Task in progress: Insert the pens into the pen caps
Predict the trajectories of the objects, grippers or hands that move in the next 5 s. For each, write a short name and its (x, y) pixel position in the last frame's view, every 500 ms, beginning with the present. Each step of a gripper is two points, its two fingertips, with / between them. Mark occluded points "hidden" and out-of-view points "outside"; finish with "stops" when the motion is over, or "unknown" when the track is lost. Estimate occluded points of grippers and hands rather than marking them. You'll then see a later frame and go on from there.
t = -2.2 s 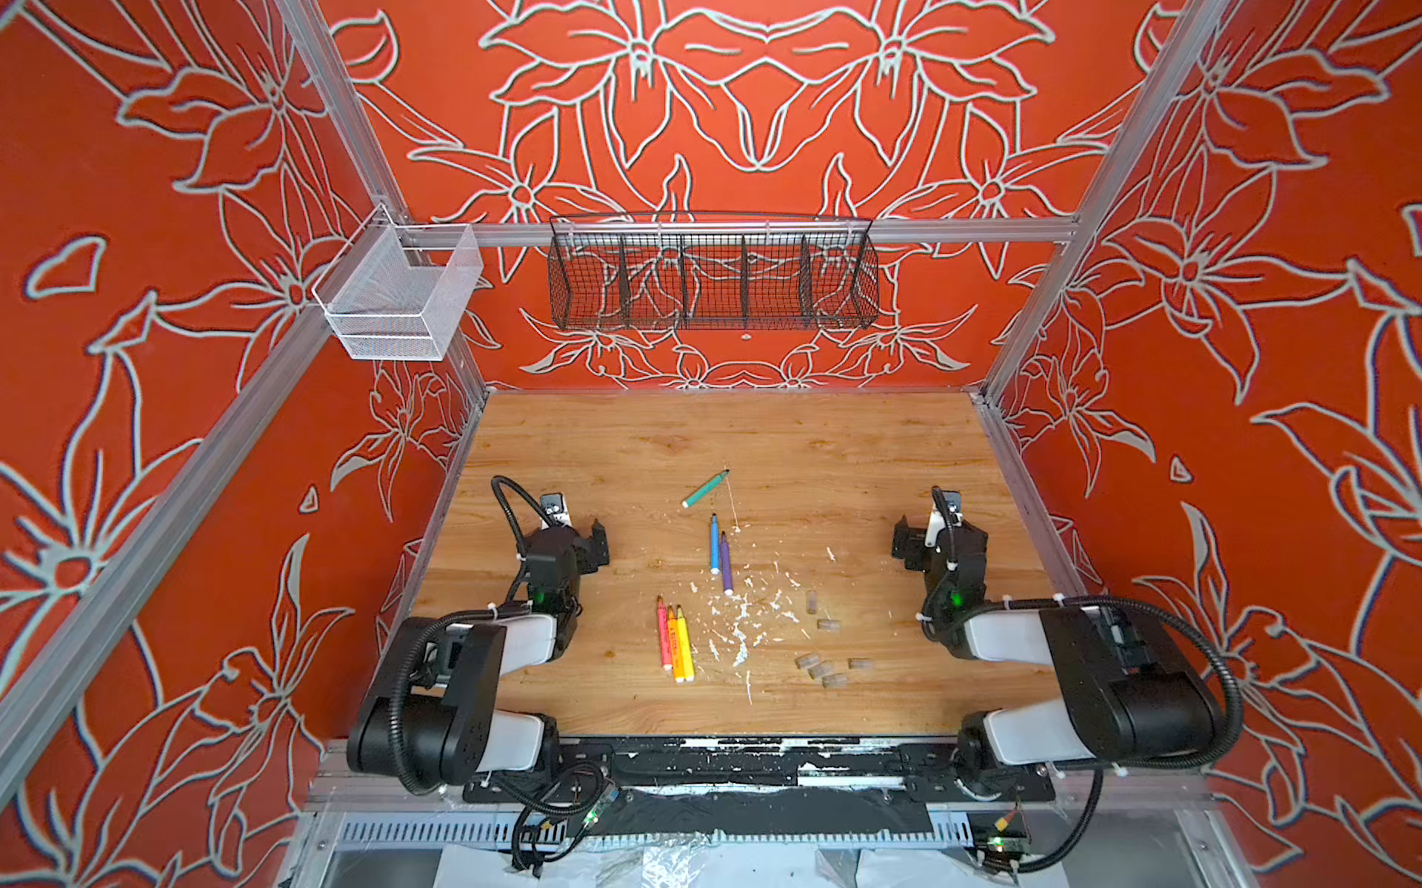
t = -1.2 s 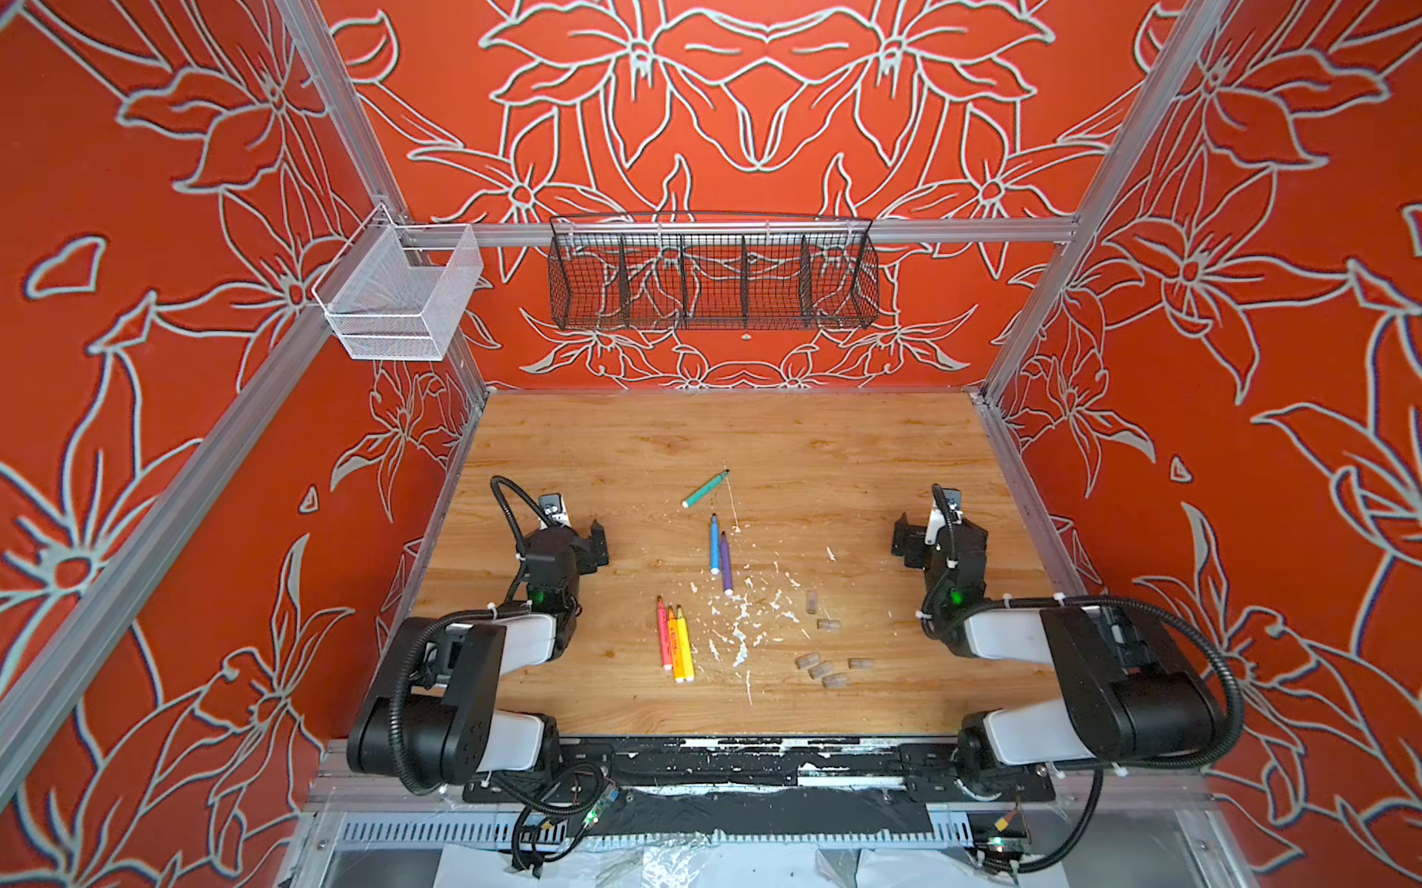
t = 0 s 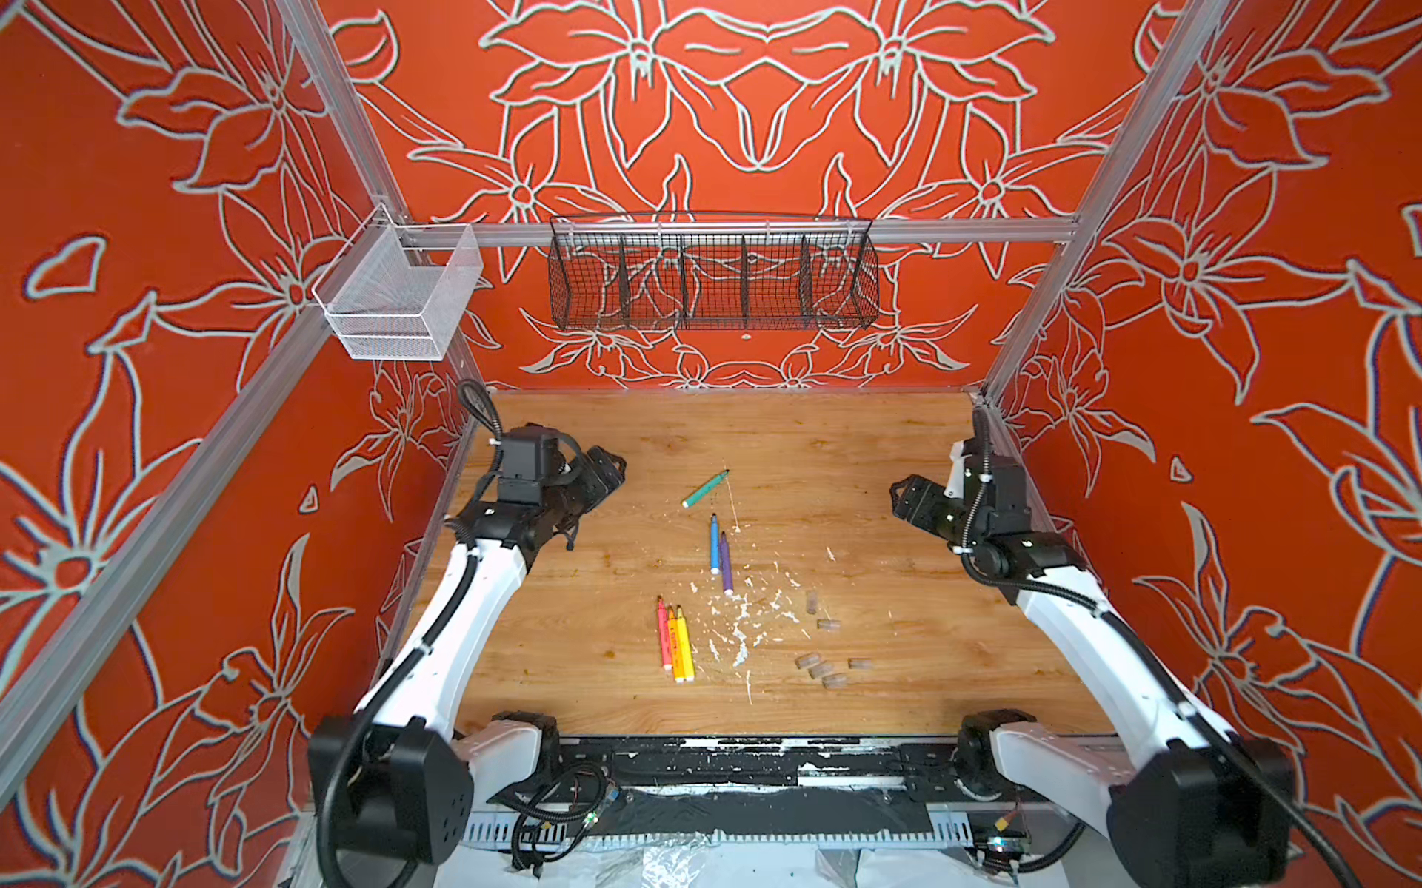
green pen: (704, 488) (704, 488) (704, 488) (704, 488) (704, 488) (705, 490) (709, 493) (709, 493) hidden (746, 475) (755, 477)
left gripper: (602, 451)/(624, 462) (655, 460)/(671, 477) (663, 473)/(689, 483) (672, 486)/(707, 489) (681, 490)/(717, 492) (692, 492)/(720, 494) (702, 495)/(715, 497) (705, 497)/(718, 499) (718, 502)/(731, 504) (737, 493)/(750, 496) (744, 495)/(757, 500)
right gripper: (893, 488)/(913, 477) (880, 504)/(902, 493) (874, 507)/(895, 494) (868, 510)/(888, 495) (865, 511)/(885, 496) (864, 511)/(884, 497) (864, 511)/(884, 497) (852, 505)/(870, 492) (803, 484)/(817, 476) (753, 476)/(768, 468) (751, 472)/(767, 465)

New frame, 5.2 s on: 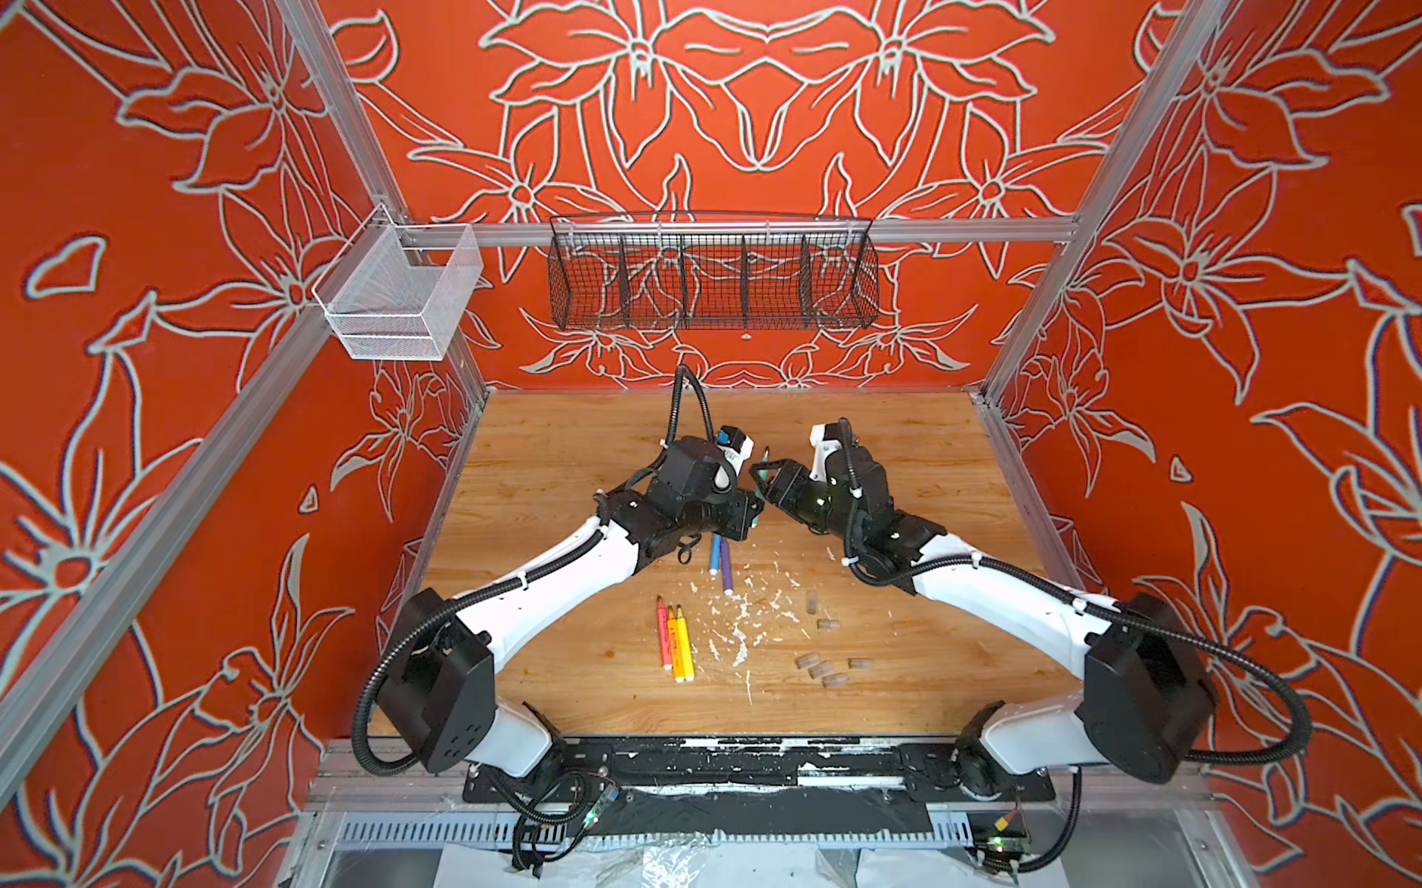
green pen: (758, 477) (758, 479) (752, 483) (734, 477) (739, 480) (747, 485) (747, 490) (743, 495) (726, 491) (718, 494) (711, 501)
left gripper: (747, 495)/(760, 502) (747, 497)/(760, 503) (739, 501)/(753, 507) (724, 498)/(739, 503) (728, 502)/(742, 507) (734, 506)/(748, 512) (733, 509)/(746, 516) (729, 512)/(742, 518) (718, 507)/(734, 511) (711, 510)/(726, 512) (707, 519)/(722, 521)
right gripper: (751, 471)/(767, 464) (749, 476)/(764, 470) (745, 486)/(761, 480) (739, 493)/(752, 485) (746, 487)/(759, 480) (749, 473)/(762, 466) (741, 478)/(757, 470) (734, 489)/(751, 481) (750, 514)/(762, 507) (786, 569)/(804, 568) (784, 594)/(811, 596)

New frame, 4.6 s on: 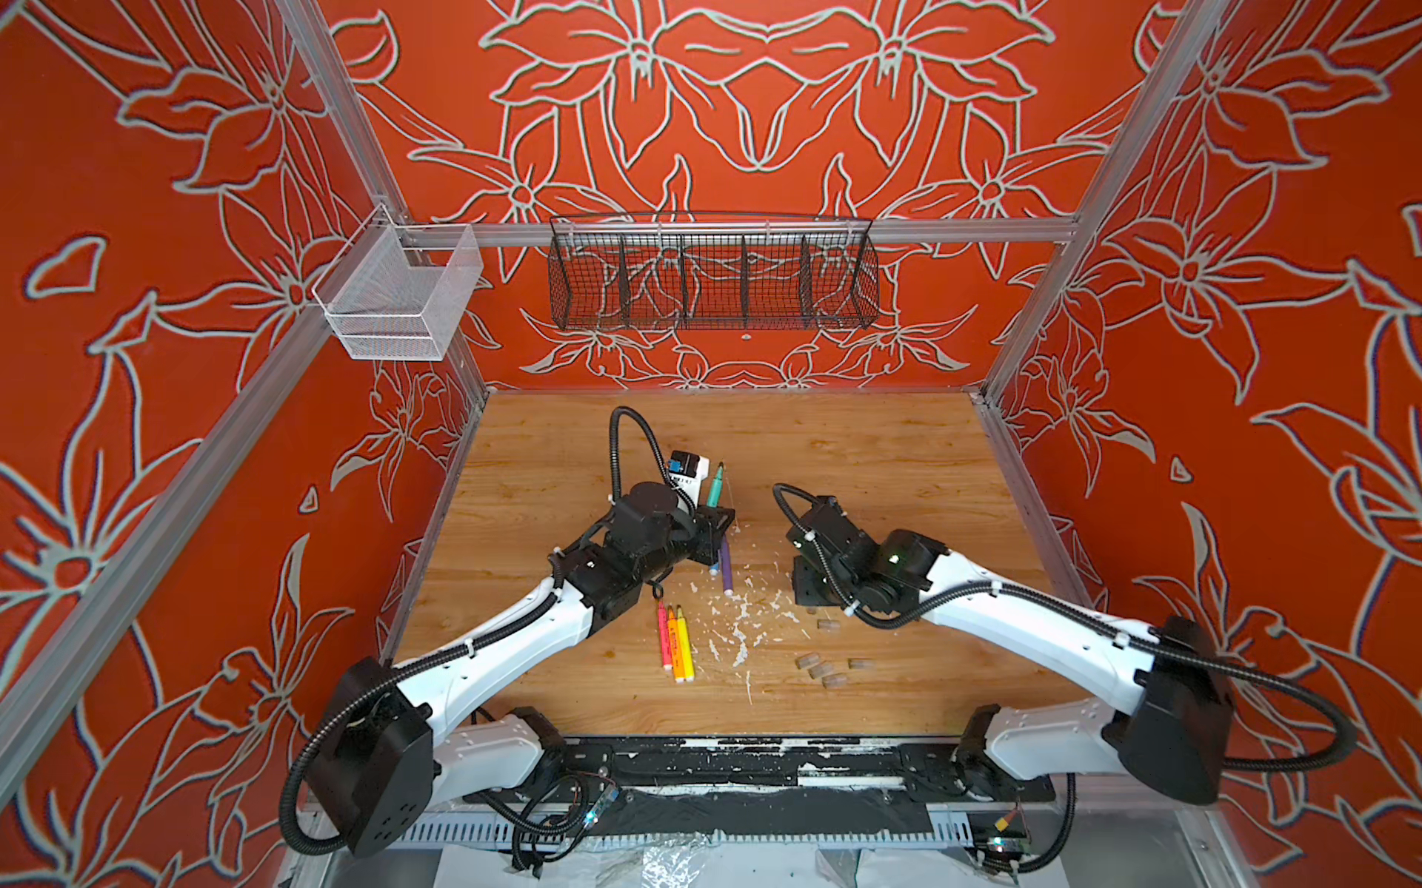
green pen: (715, 495) (711, 501) (710, 499) (709, 497) (709, 497) (700, 497) (718, 502) (729, 510) (736, 515) stops
translucent pen cap: (811, 602) hidden (811, 602) hidden hidden hidden hidden (813, 480) (801, 473) (780, 462) (763, 460)
left gripper: (709, 511)/(724, 513) (707, 518)/(722, 520) (706, 514)/(721, 517) (704, 513)/(720, 515) (702, 513)/(718, 515) (696, 513)/(711, 513) (709, 520)/(725, 522) (720, 526)/(736, 530) (727, 530)/(742, 535) stops
right gripper: (795, 584)/(815, 584) (789, 591)/(816, 594) (799, 590)/(826, 592) (798, 599)/(824, 602) (798, 602)/(822, 602) (804, 602)/(818, 602) (800, 584)/(813, 583) (806, 514)/(816, 509) (796, 480)/(805, 473) (774, 469)/(783, 462) (757, 467)/(765, 460)

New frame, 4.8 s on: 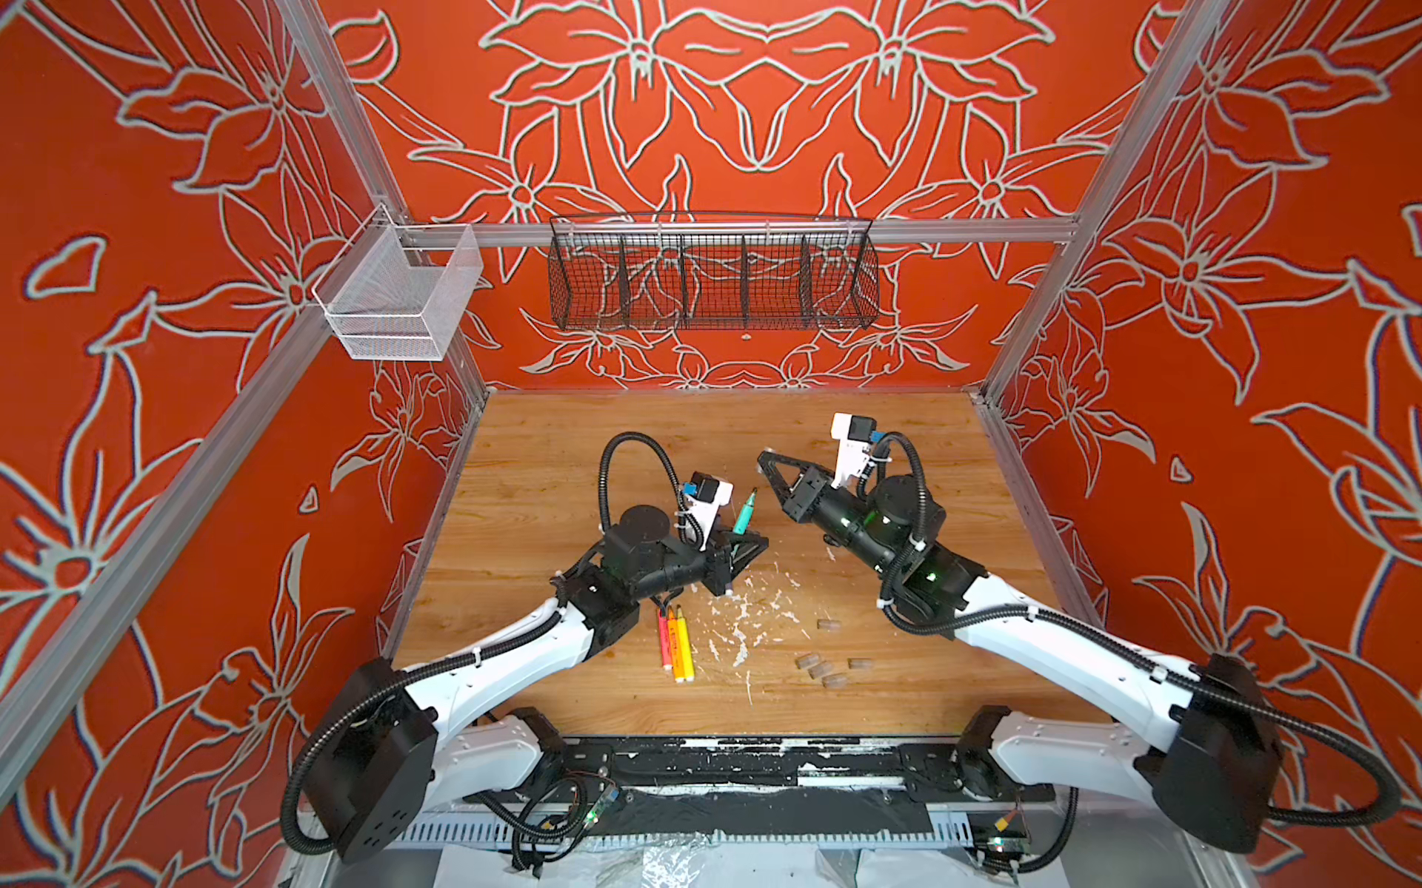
green pen: (742, 519) (738, 521) (737, 526) (738, 529) (736, 528) (735, 528) (735, 528) (741, 529) (748, 530) (714, 509) (673, 483)
translucent pen cap: (767, 455) (755, 470) (750, 487) (749, 498) (747, 499) (747, 499) (747, 499) (753, 501) (761, 504) (722, 482) (675, 457)
left gripper: (733, 535)/(747, 539) (729, 535)/(744, 539) (728, 539)/(743, 544) (728, 542)/(743, 546) (726, 541)/(742, 546) (726, 542)/(742, 546) (726, 542)/(742, 546) (731, 542)/(747, 546) (737, 542)/(753, 546) (704, 522)/(720, 524) (666, 498)/(682, 499)
right gripper: (760, 462)/(769, 455) (750, 476)/(759, 470) (744, 491)/(754, 486) (740, 519)/(752, 512) (760, 516)/(785, 506) (751, 489)/(765, 480) (735, 484)/(748, 477) (744, 483)/(755, 475) (756, 482)/(765, 473) (771, 496)/(790, 487) (786, 512)/(818, 503)

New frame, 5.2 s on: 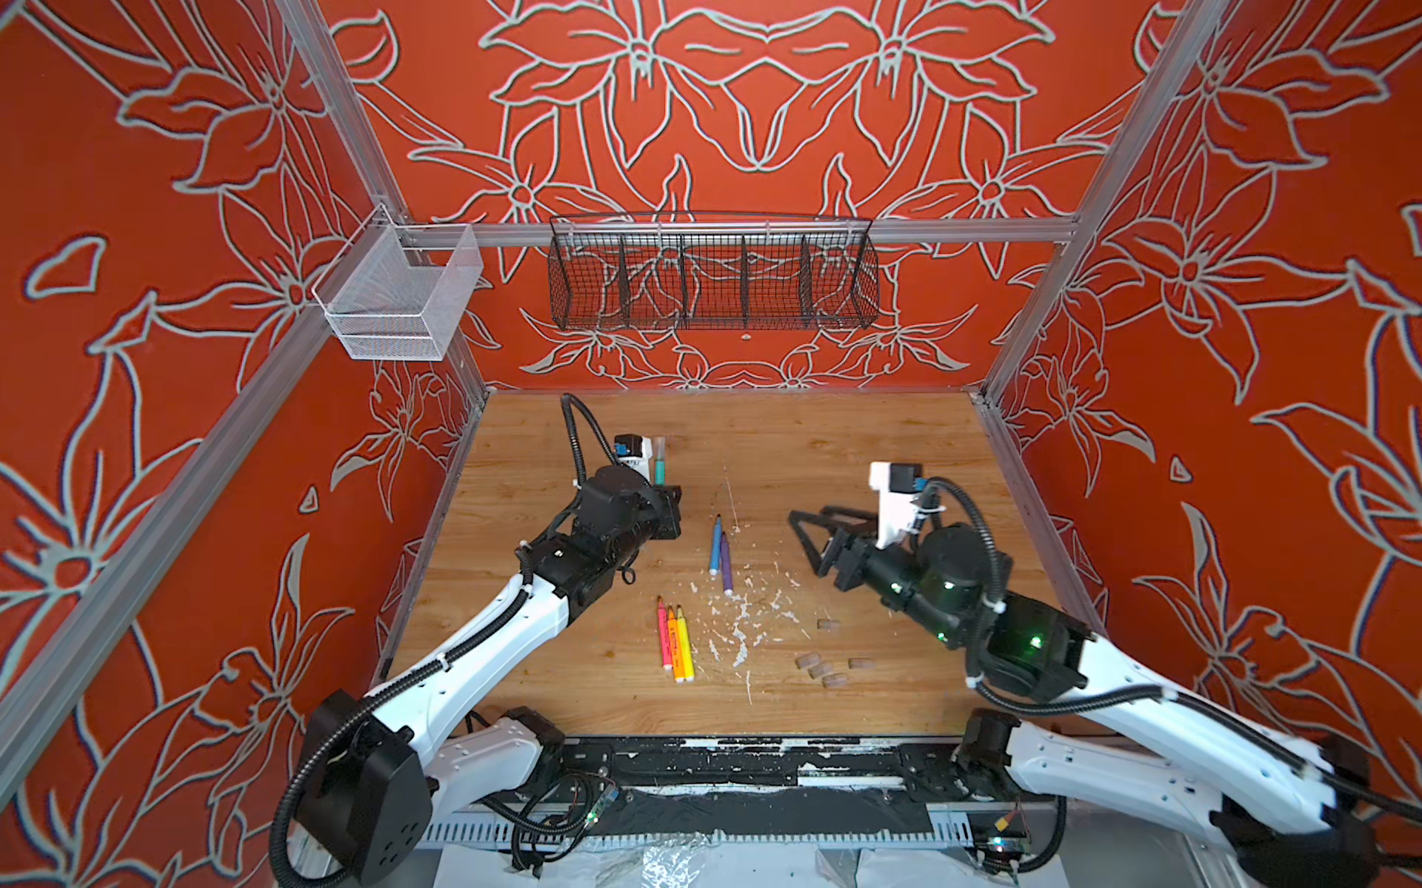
green pen: (660, 475) hidden hidden (631, 553) (631, 553) (631, 553) hidden (631, 553) stops
left gripper: (653, 491)/(669, 491) (633, 537)/(647, 537) (627, 553)/(640, 553) (625, 555)/(638, 555) (617, 555)/(648, 553) (637, 545)/(669, 545) (698, 549)/(725, 551) (700, 552)/(728, 554) (700, 552)/(729, 555) (701, 551)/(727, 555) (704, 550)/(717, 552)
right gripper: (791, 517)/(827, 508) (854, 517)/(886, 516) (893, 515)/(924, 512) (898, 513)/(929, 509) stops

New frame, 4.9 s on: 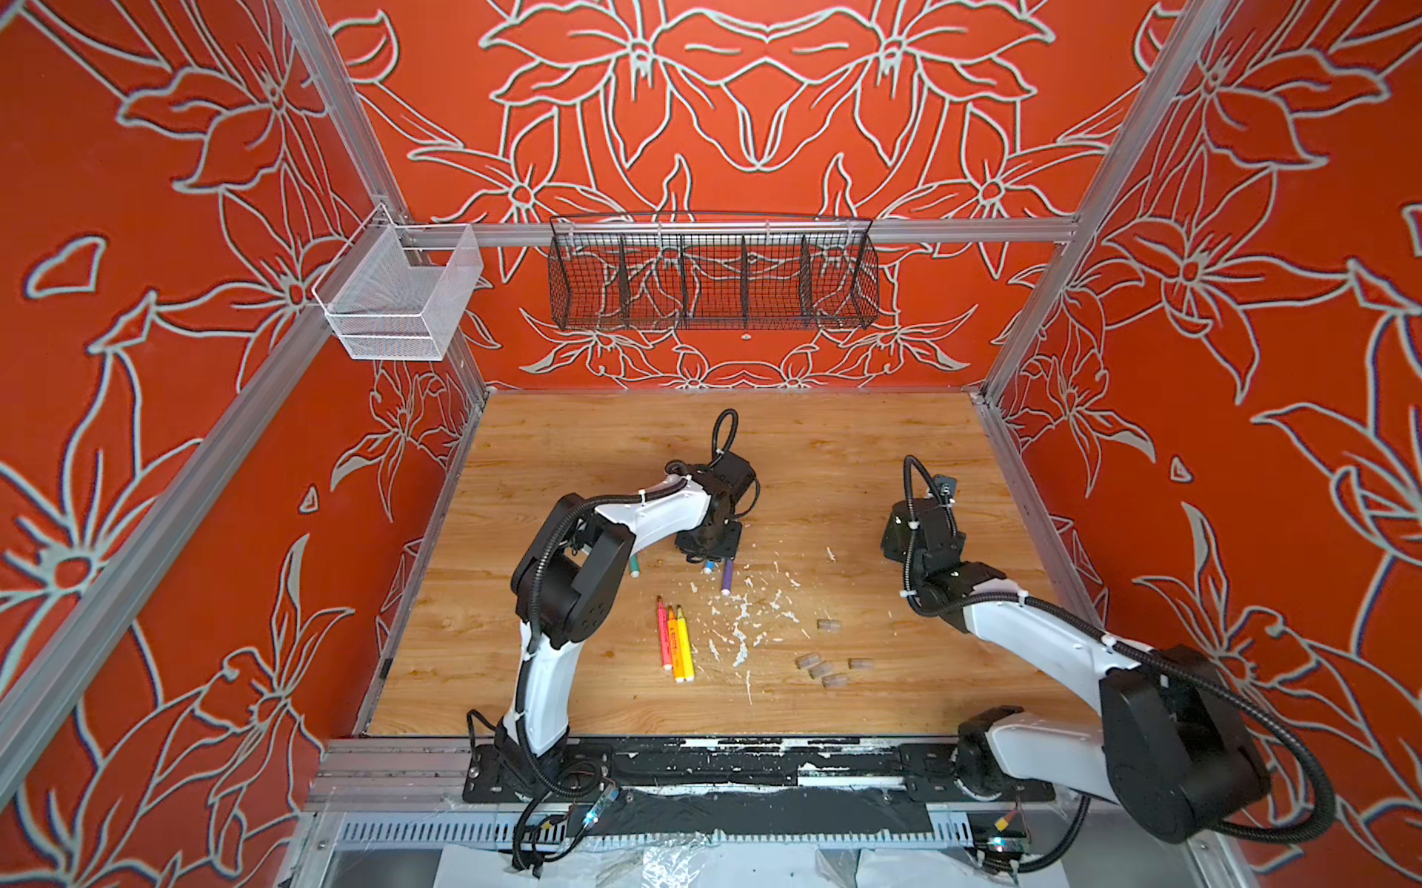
blue pen: (711, 546) (709, 546) (715, 530) (723, 523) (733, 533) (732, 531) (726, 530) (714, 529) (672, 520) stops
left gripper: (704, 551)/(718, 553) (702, 548)/(715, 551) (706, 540)/(719, 544) (712, 537)/(725, 542) (722, 544)/(735, 551) (721, 544)/(734, 551) (715, 543)/(729, 549) (704, 542)/(720, 547) (665, 535)/(680, 535) stops
right gripper: (893, 508)/(924, 504) (895, 493)/(920, 482) (806, 506)/(833, 495) (739, 514)/(766, 504) (722, 511)/(744, 502) (718, 516)/(740, 507) (718, 522)/(739, 513) (723, 529)/(742, 520) (797, 591)/(822, 584) (812, 629)/(837, 621) (806, 637)/(832, 628)

